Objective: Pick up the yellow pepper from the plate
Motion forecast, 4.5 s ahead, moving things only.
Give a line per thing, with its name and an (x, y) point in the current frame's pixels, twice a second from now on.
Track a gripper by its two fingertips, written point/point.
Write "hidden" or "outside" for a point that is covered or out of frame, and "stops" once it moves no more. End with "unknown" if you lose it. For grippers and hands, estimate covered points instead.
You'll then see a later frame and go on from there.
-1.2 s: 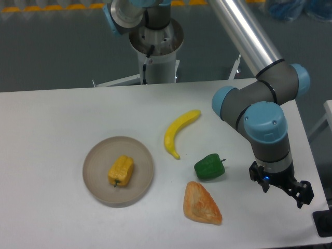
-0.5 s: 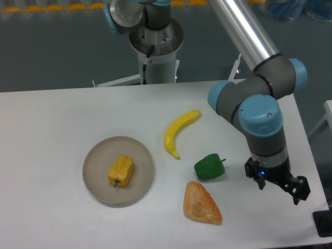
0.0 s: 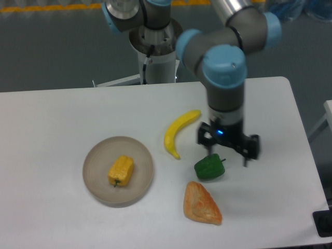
yellow pepper: (121, 171) (121, 171) (121, 171) (121, 171) (121, 171) (120, 171) (121, 170) (130, 167) (183, 153) (209, 148)
gripper: (249, 165)/(216, 155) (173, 145)/(143, 137) (141, 163)/(114, 154) (136, 167)/(110, 158) (135, 168)/(110, 160) (132, 171)/(113, 165) (127, 171)/(117, 167) (131, 167)/(121, 163) (195, 151)/(185, 147) (218, 148)/(208, 143)

